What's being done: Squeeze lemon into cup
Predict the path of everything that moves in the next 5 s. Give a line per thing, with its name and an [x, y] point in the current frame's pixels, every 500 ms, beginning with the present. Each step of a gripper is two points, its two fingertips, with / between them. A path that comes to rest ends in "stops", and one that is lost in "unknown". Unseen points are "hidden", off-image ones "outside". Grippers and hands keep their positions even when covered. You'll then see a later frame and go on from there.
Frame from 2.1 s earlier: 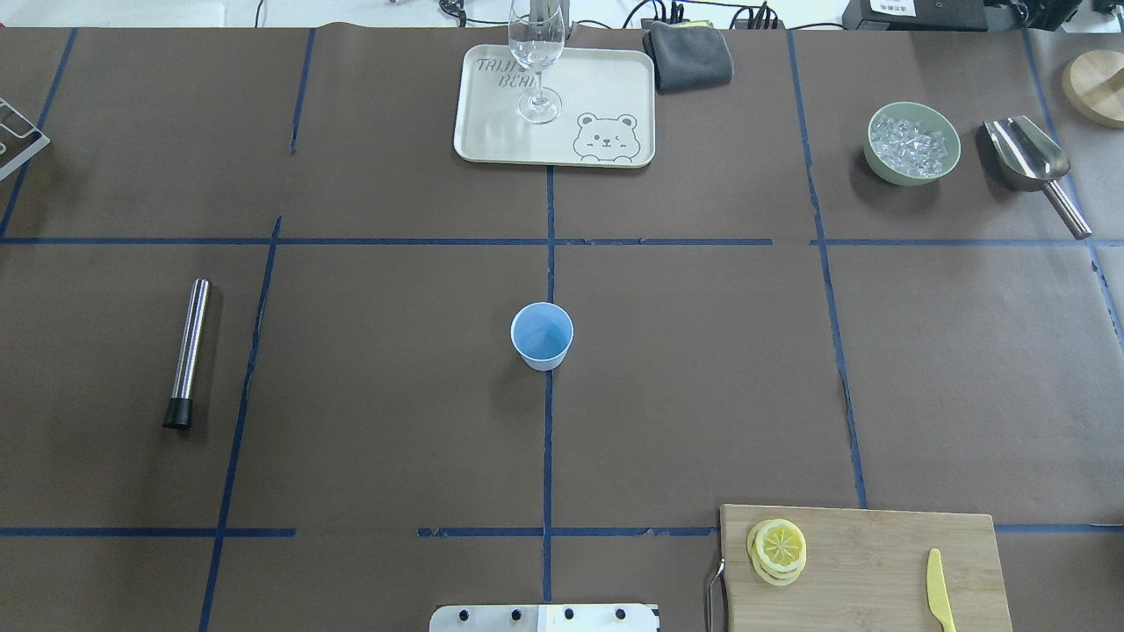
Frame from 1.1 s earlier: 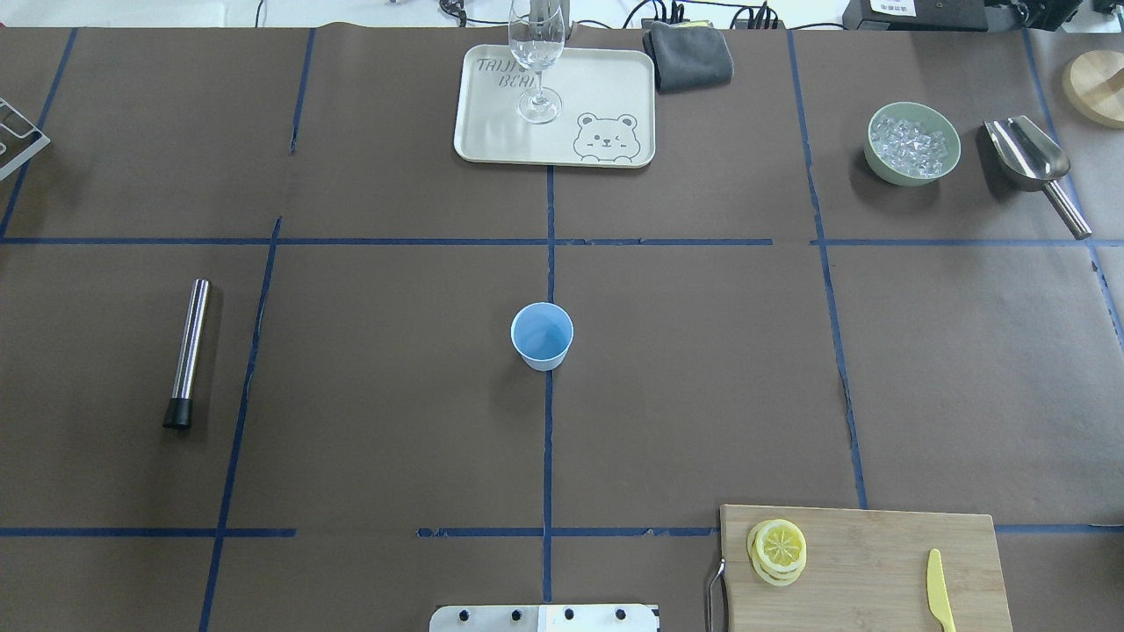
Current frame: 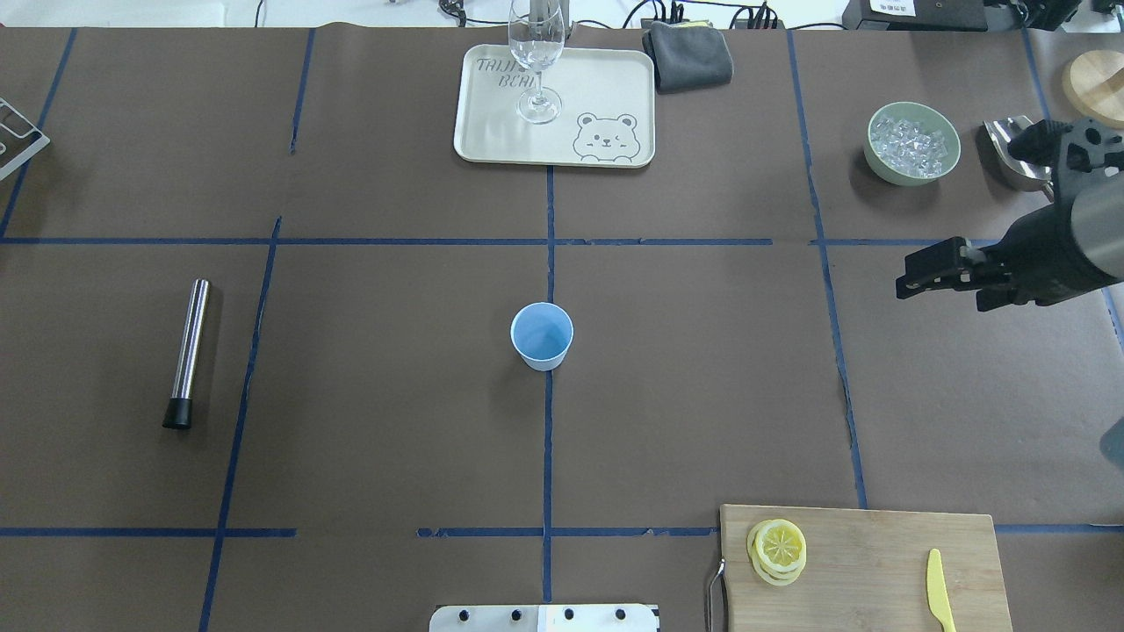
lemon slice: [780, 544] [780, 544] [780, 544] [780, 544] [780, 544] [780, 544] [778, 543] [777, 542] [778, 541] [784, 535] [784, 517]
robot's left gripper: outside outside [9, 210]/[74, 222] [63, 217]/[126, 226] [91, 223]/[154, 229] [94, 222]/[156, 228] [94, 221]/[157, 228] [95, 221]/[157, 228] [97, 218]/[160, 225] stops
robot's right gripper: [897, 294]/[972, 305] [812, 389]/[888, 401] [758, 480]/[833, 488] [744, 531]/[818, 537] [741, 542]/[811, 546] [742, 544]/[811, 548] [745, 545]/[807, 548] [750, 543]/[798, 546] [755, 542]/[797, 545] [770, 538]/[803, 540] [769, 514]/[805, 519]

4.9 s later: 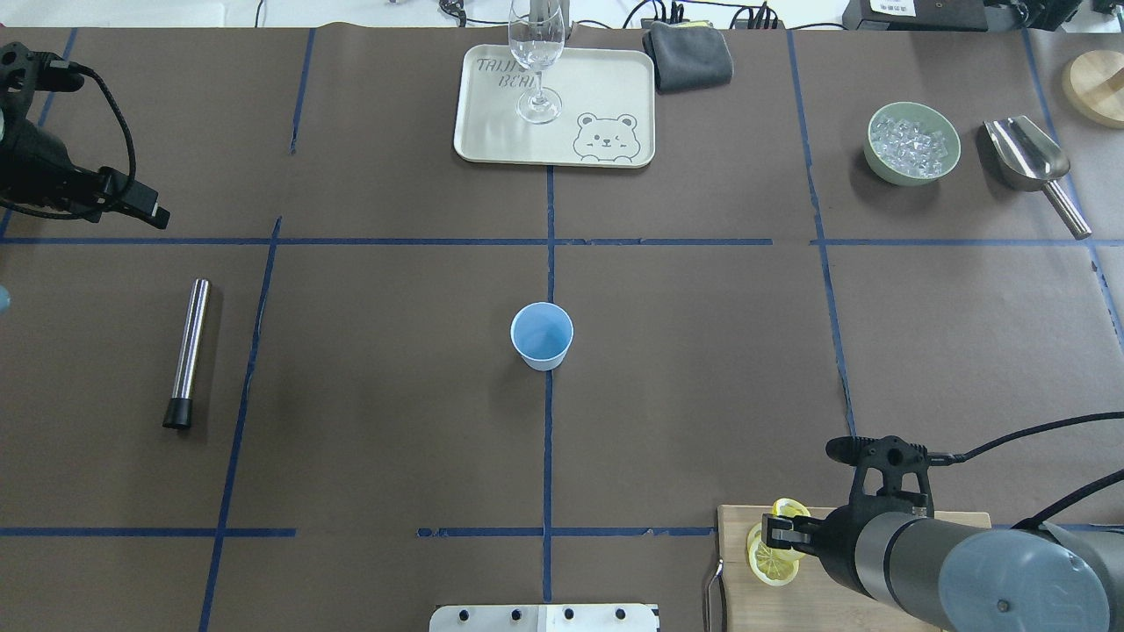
lemon slice: [790, 525] [767, 496] [681, 434] [598, 380] [551, 349] [541, 336] [533, 326] [537, 334] [541, 342] stops
robot's left gripper: [101, 215]/[164, 221] [103, 213]/[166, 219] [106, 210]/[169, 217] [108, 209]/[170, 216] [111, 207]/[173, 214] [112, 207]/[174, 214] [112, 207]/[174, 214] [113, 206]/[175, 213] [125, 223]/[187, 228] [140, 268]/[204, 270] [150, 296]/[213, 298]
robot's right gripper: [770, 524]/[805, 528] [754, 492]/[790, 499] [663, 431]/[702, 441] [582, 367]/[621, 376] [529, 339]/[567, 348] [514, 316]/[552, 325] [516, 318]/[555, 328] [508, 317]/[566, 331] [513, 300]/[583, 318] [602, 254]/[678, 266] [708, 198]/[786, 204]

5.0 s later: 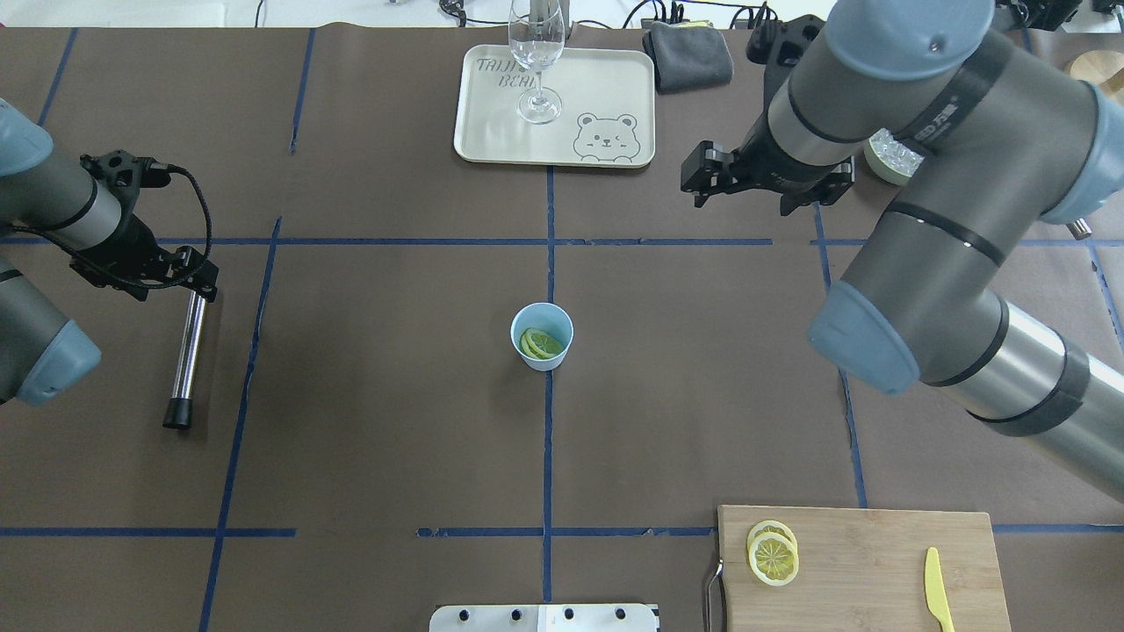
steel muddler with black tip: [188, 355] [188, 355] [188, 355] [188, 355] [186, 354] [183, 346] [186, 283] [205, 198] [246, 130] [300, 78] [339, 77]
robot's left gripper: [150, 296]/[213, 297] [159, 310]/[222, 310] [167, 314]/[218, 314] [171, 316]/[214, 316] [185, 319]/[209, 319] [185, 313]/[204, 314] [175, 238]/[196, 241] [199, 159]/[222, 161] [218, 74]/[242, 76] [274, 9]/[298, 15] outside
robot's right gripper: [707, 198]/[785, 204] [737, 179]/[816, 184] [739, 178]/[818, 183] [739, 177]/[819, 182] [740, 177]/[819, 182] [745, 178]/[825, 184] [827, 186]/[907, 188] [958, 186]/[1037, 181] [1055, 200]/outside outside outside

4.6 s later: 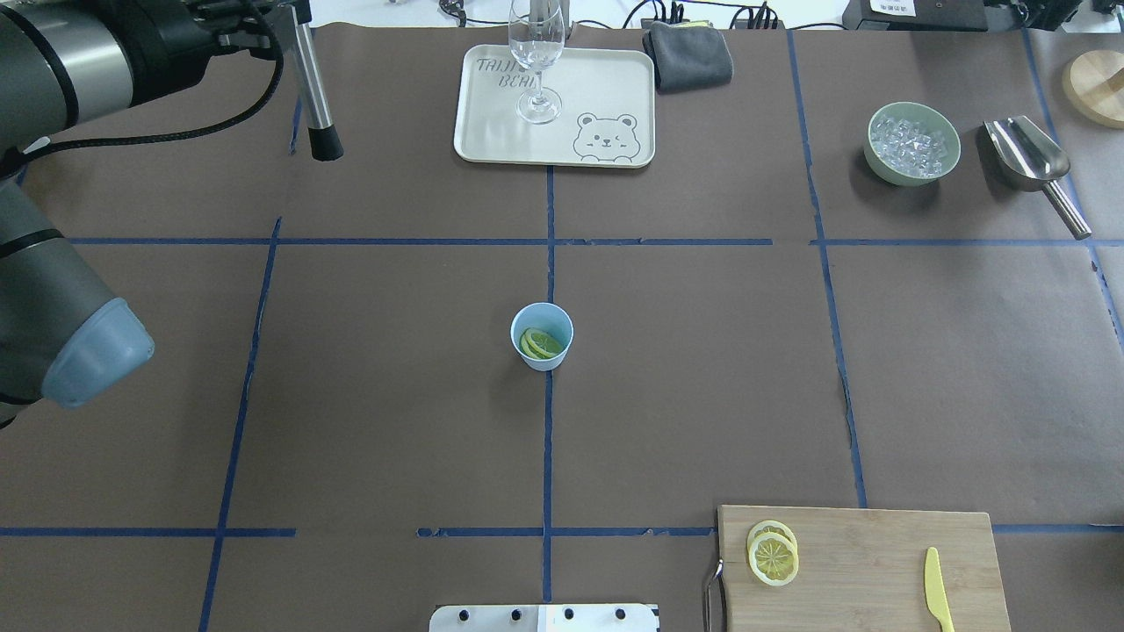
steel muddler with black tip: [309, 70] [344, 78] [379, 86] [418, 121] [459, 185] [501, 248] [514, 260] [528, 272] [542, 284] [544, 298] [547, 301]
robot's left gripper: [281, 0]/[304, 6] outside [346, 6]/[366, 14] [396, 100]/[419, 105] [454, 197]/[478, 205] [483, 217]/[507, 226] [508, 230]/[531, 239] [519, 238]/[541, 247] [530, 252]/[552, 261] [535, 273]/[556, 282] [537, 281]/[558, 290]

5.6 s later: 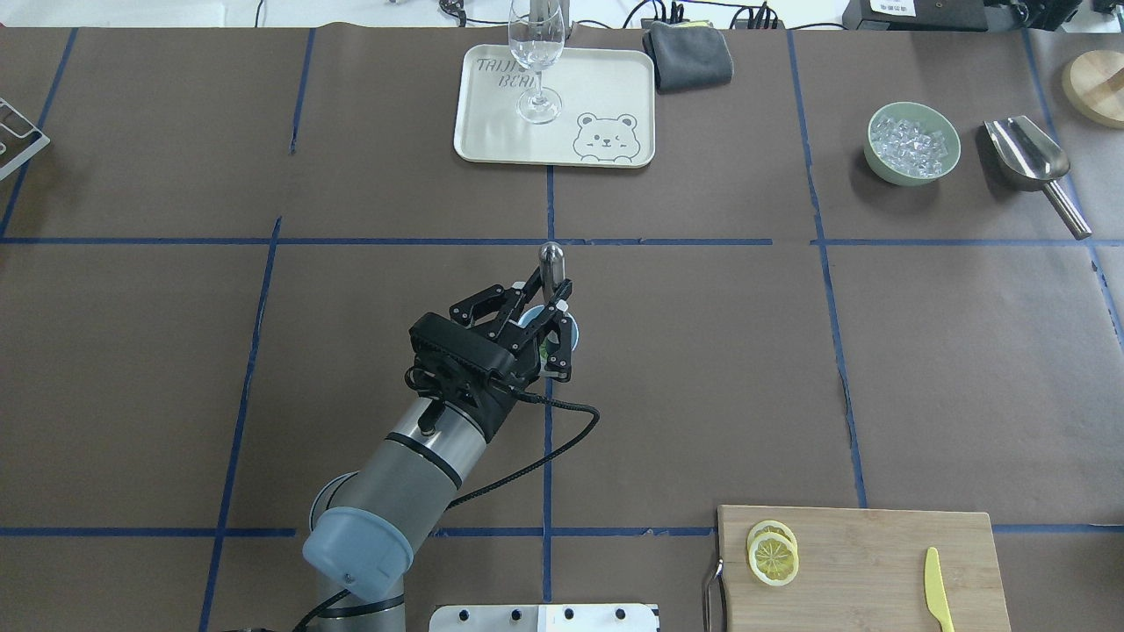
steel muddler with black tip: [553, 295] [531, 253] [508, 211] [460, 209] [385, 247] [310, 286] [221, 311] [132, 324] [80, 343] [28, 362] [59, 340]
robot's left gripper: [545, 271]/[566, 281] [549, 232]/[573, 244] [501, 160]/[528, 173] [420, 178]/[444, 192] [324, 232]/[345, 247] [274, 274]/[292, 290] [230, 262]/[245, 280] [107, 289]/[120, 307] [45, 319]/[59, 333] [23, 320]/[39, 329] [60, 300]/[80, 305]

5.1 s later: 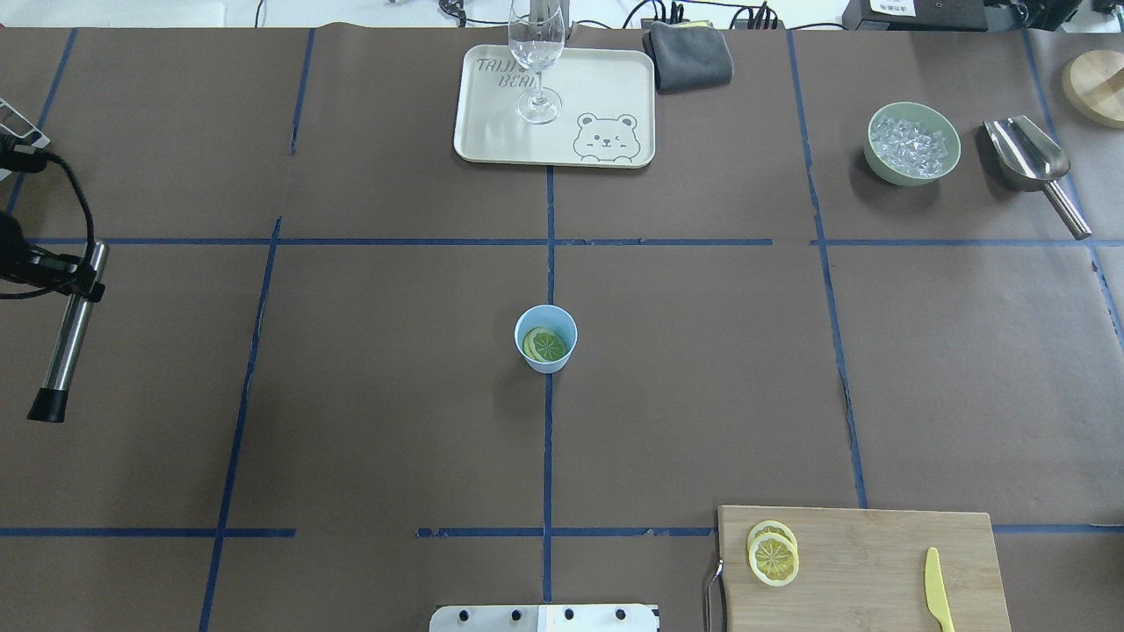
steel muddler with black tip: [72, 332] [88, 335] [122, 358] [145, 373] stops
robot's left gripper: [75, 290]/[96, 294] [88, 296]/[110, 298] [127, 321]/[148, 322] [147, 338]/[170, 339] [128, 333]/[183, 337] [115, 292]/[180, 297] [23, 205]/[93, 219] outside outside outside outside

